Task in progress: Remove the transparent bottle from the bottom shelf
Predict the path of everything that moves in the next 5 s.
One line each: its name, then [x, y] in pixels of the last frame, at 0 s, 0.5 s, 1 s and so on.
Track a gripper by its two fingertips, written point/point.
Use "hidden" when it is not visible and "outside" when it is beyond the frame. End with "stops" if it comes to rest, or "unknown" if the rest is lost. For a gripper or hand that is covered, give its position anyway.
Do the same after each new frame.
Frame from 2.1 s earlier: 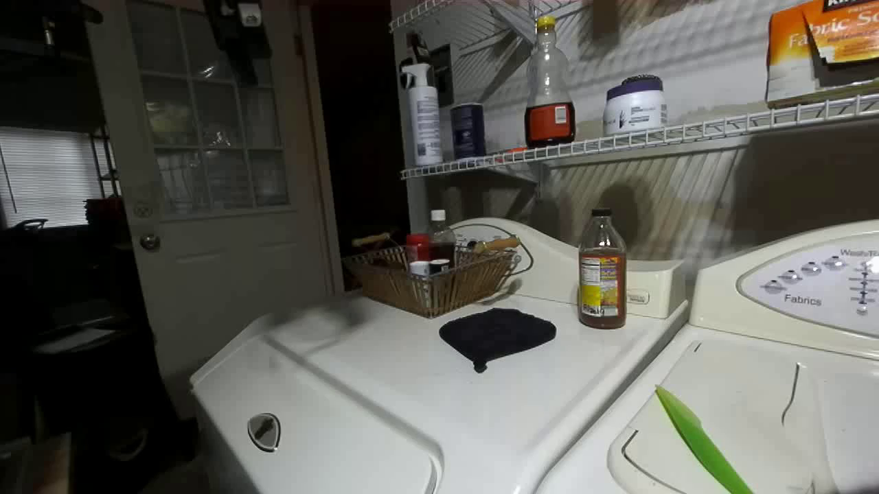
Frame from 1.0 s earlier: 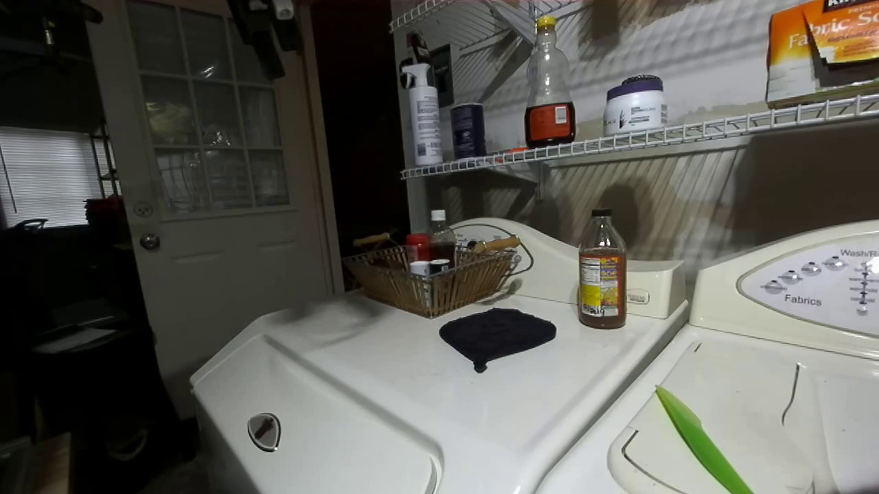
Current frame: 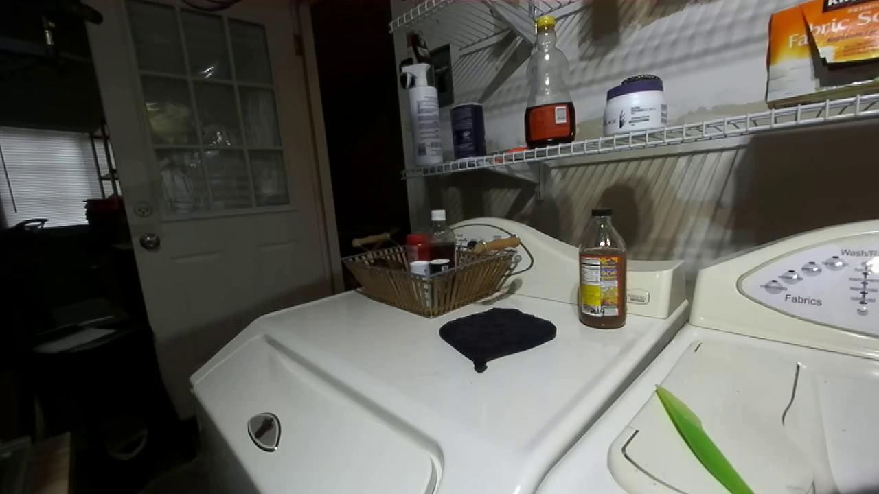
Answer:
black robot gripper: outside outside [475, 18]/[498, 1] [489, 29]/[513, 4] stops

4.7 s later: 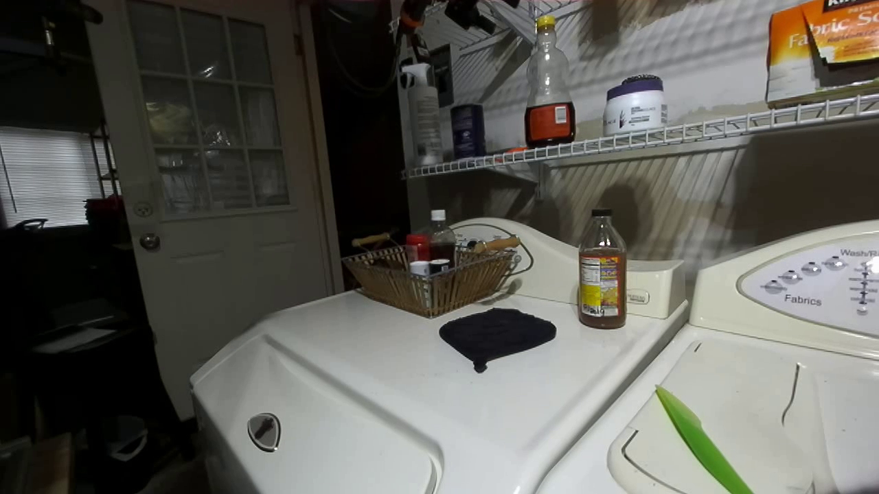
transparent syrup bottle with yellow cap: [549, 91] [549, 91] [549, 91] [549, 91] [549, 91] [549, 91] [549, 91] [549, 91] [549, 91] [549, 78] [536, 68]
black robot gripper: [492, 30]/[516, 5] [492, 30]/[516, 5] [493, 30]/[516, 5] [498, 31]/[520, 6] [505, 32]/[526, 7] [513, 32]/[534, 8] [523, 37]/[544, 15] [534, 36]/[553, 20] [539, 32]/[555, 22] [539, 17]/[554, 7] outside

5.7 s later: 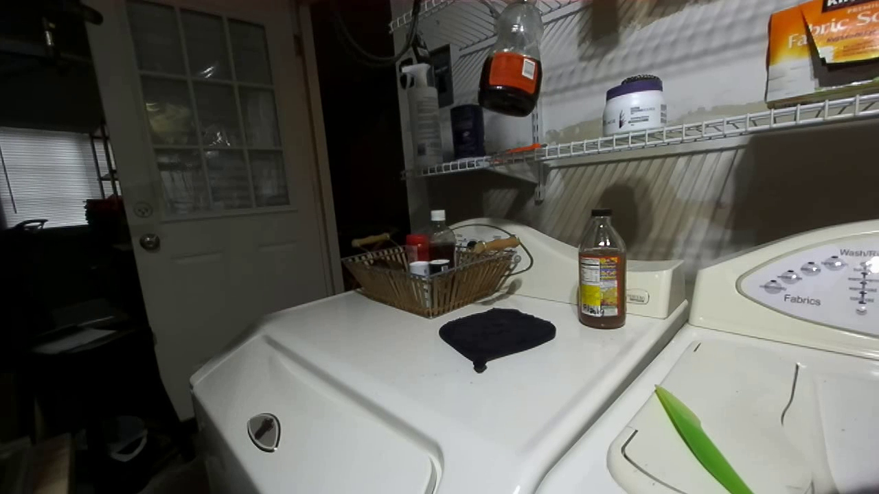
transparent syrup bottle with yellow cap: [514, 56] [494, 69] [503, 78] [515, 81] [512, 74] [520, 127] [526, 172] [527, 195] [527, 224] [520, 255] [515, 272]
black robot gripper: outside [502, 7]/[518, 0] [507, 12]/[526, 4] [519, 15]/[540, 4] outside outside [525, 77]/[560, 73] [521, 99]/[556, 96] [515, 129]/[551, 126] [503, 165]/[538, 161] [491, 187]/[527, 181]

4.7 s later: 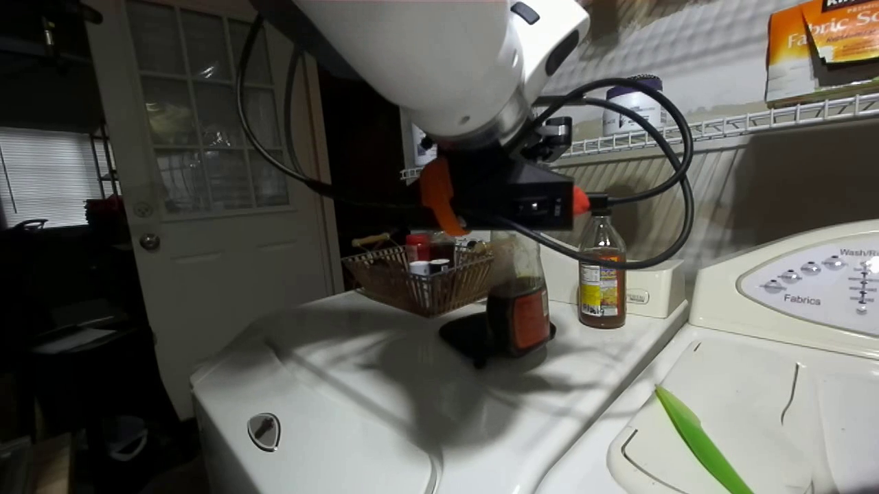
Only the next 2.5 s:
transparent syrup bottle with yellow cap: [515, 268] [526, 269] [551, 269] [560, 283] stops
black robot gripper: [494, 181]/[530, 176] [502, 183]/[537, 177] [527, 181]/[563, 175] [518, 178]/[584, 171] [482, 111]/[576, 100] [439, 87]/[521, 67]

